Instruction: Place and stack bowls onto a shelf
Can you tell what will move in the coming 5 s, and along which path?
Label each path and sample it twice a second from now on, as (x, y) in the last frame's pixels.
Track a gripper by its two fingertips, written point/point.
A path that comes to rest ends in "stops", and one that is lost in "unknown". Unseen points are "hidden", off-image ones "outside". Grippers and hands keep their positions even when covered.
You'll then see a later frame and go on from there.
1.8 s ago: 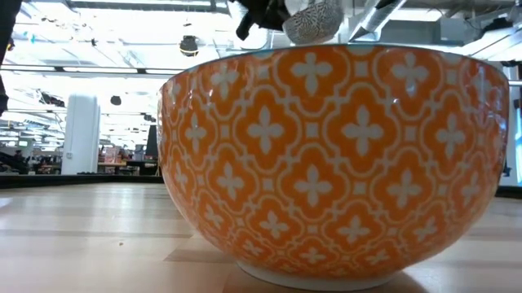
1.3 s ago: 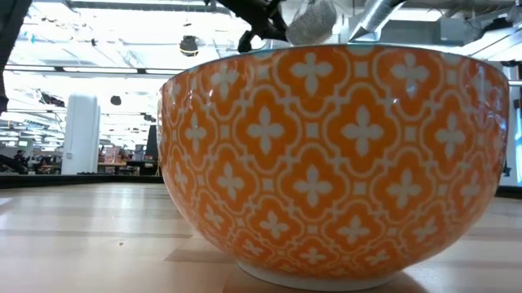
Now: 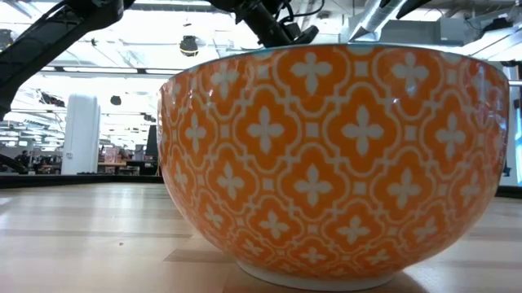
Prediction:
pink bowl: hidden hidden hidden hidden hidden hidden hidden (376, 6) (342, 2) hidden hidden
robot's left gripper: (303, 79)/(306, 77) (296, 84)/(307, 78) (284, 19)/(292, 12) (292, 19)/(302, 11) outside outside outside (224, 1)/outside (219, 19)/(223, 2) (225, 48)/(233, 40) (223, 54)/(232, 46)
robot's right gripper: (383, 11)/(398, 21) (385, 11)/(400, 22) (474, 61)/(470, 80) outside outside outside outside (453, 42)/(454, 44) (338, 19)/(339, 21) (328, 51)/(329, 52) (342, 80)/(343, 81)

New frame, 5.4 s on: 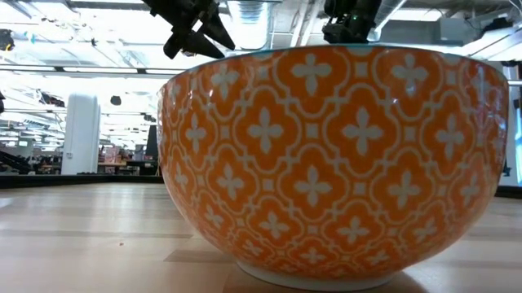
robot's left gripper: (225, 56)/(233, 48) (228, 54)/(236, 44) (228, 51)/(236, 40) (228, 51)/(236, 41) (217, 67)/(225, 60) (203, 70)/(210, 63) (175, 83)/(185, 72) (160, 114)/(171, 103) (201, 132)/(209, 119) (203, 133)/(212, 124) (205, 172)/(215, 167)
robot's right gripper: (335, 78)/(337, 79) (331, 76)/(337, 79) (322, 70)/(328, 77) (321, 56)/(324, 64) (321, 50)/(323, 59) (320, 36)/(323, 45) (319, 21)/(319, 31) (322, 21)/(325, 30) (362, 7)/(367, 16) (382, 21)/(392, 33) (381, 11)/(392, 26)

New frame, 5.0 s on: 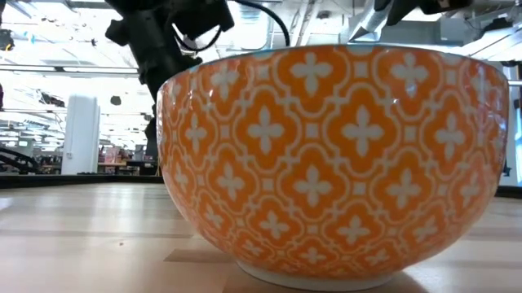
orange patterned bowl: (333, 163) (333, 163) (333, 163) (333, 163) (333, 163) (333, 163) (333, 163) (333, 163) (331, 166) (329, 169) (323, 115)
blue and white shallow bowl: hidden hidden hidden (228, 28) hidden hidden hidden hidden hidden (243, 85) (243, 85)
robot's left gripper: (205, 169)/(215, 164) (204, 191)/(206, 191) (182, 119)/(182, 119) (197, 27)/(197, 27) (215, 68)/(215, 68) (214, 77)/(223, 72) (202, 58)/(214, 52) (199, 37)/(210, 25) (169, 18)/outside (162, 10)/outside (160, 11)/outside
robot's right gripper: (382, 10)/(393, 25) (365, 26)/(376, 38) (371, 21)/(381, 34) (368, 17)/(376, 29) (369, 18)/(377, 30) (375, 20)/(383, 31) (354, 20)/(361, 34) (321, 8)/(331, 38) (334, 103)/(348, 140) (340, 172)/(351, 186) (348, 173)/(350, 175)

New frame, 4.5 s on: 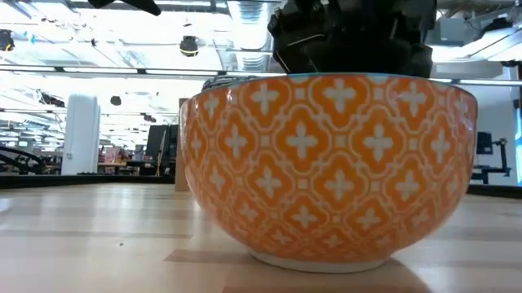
orange patterned bowl: (329, 169) (323, 111) (316, 54) (314, 12) (328, 37) (335, 56) (333, 62) (330, 67) stops
robot's left gripper: (162, 10)/outside (159, 11)/outside (154, 18)/outside (156, 19)/(166, 1) (161, 29)/(172, 14) (164, 37)/(177, 24) (164, 38)/(176, 25) (164, 38)/(176, 25) (167, 33)/(178, 18) (166, 20)/(177, 5) (165, 19)/(176, 3)
robot's right gripper: (340, 172)/(351, 185) (350, 170)/(351, 172) (328, 35)/(329, 38) (326, 28)/(327, 30) (339, 46)/(340, 48) (345, 68)/(347, 69) (339, 73)/(342, 75) (338, 67)/(347, 74) (338, 61)/(347, 67) (338, 57)/(347, 63) (331, 52)/(340, 59)

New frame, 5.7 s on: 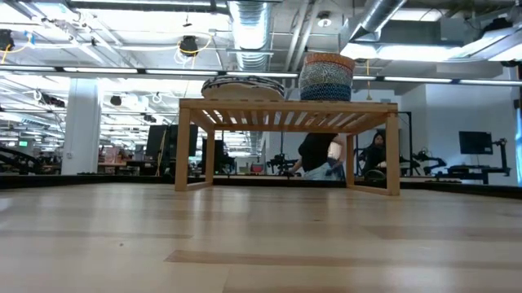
robot's left gripper: outside outside outside (119, 14)/(119, 14) (126, 33)/(126, 33) (124, 54)/(124, 54) (122, 62)/(122, 62) (126, 51)/(126, 51) (131, 49)/(131, 49) (135, 61)/(135, 61) (131, 62)/(131, 62)
robot's right gripper: outside outside outside outside (435, 20)/(435, 20) (429, 45)/(428, 45) (428, 51)/(428, 51) (428, 41)/(428, 42) (429, 36)/(429, 36) (425, 50)/(425, 51) (424, 65)/(424, 66)

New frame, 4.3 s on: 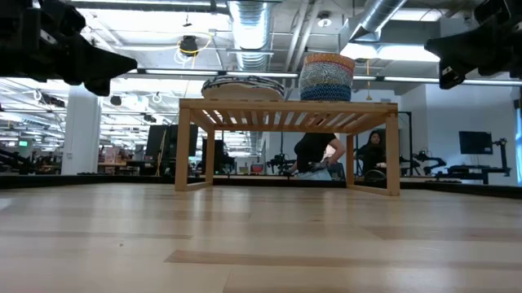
robot's left gripper: (134, 62)/(134, 62) (135, 62)/(135, 62) (127, 68)/(127, 68) (128, 75)/(128, 75) stops
robot's right gripper: (426, 44)/(426, 44) (424, 62)/(423, 63) (426, 65)/(425, 65) (425, 67)/(423, 68) stops

